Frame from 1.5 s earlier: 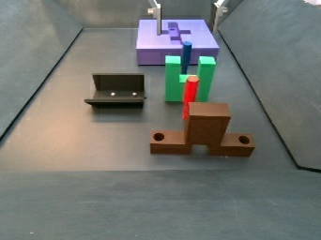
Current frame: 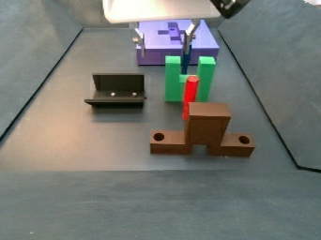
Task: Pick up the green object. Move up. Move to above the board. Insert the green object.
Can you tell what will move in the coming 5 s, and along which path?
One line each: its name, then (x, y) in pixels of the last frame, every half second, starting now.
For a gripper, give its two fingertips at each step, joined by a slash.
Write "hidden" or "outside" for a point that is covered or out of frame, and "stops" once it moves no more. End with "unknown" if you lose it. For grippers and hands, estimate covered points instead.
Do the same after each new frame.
green U-shaped block: (190, 79) (190, 79) (190, 79) (190, 79) (190, 79) (190, 78) (192, 75) (192, 72) (195, 63) (202, 18) (202, 1)
gripper: (144, 54)/(183, 52) (151, 64)/(190, 61) (153, 71)/(190, 68) (154, 73)/(191, 71) (154, 72)/(191, 70) (163, 70)/(180, 69) (165, 68)/(182, 67) (165, 64)/(181, 64) (164, 62)/(182, 62) outside outside

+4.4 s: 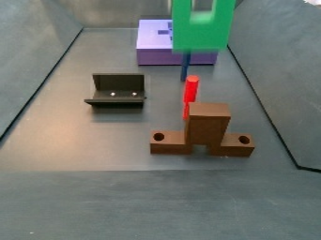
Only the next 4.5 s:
green U-shaped block: (202, 21) (202, 4) hidden hidden hidden (172, 6) (173, 9) (175, 14) (176, 19) (176, 25)
gripper: (168, 12)/(189, 11) outside outside outside outside outside (152, 1)/(165, 1) (155, 7)/(167, 7) (157, 9)/(169, 9) (157, 19)/(169, 19)

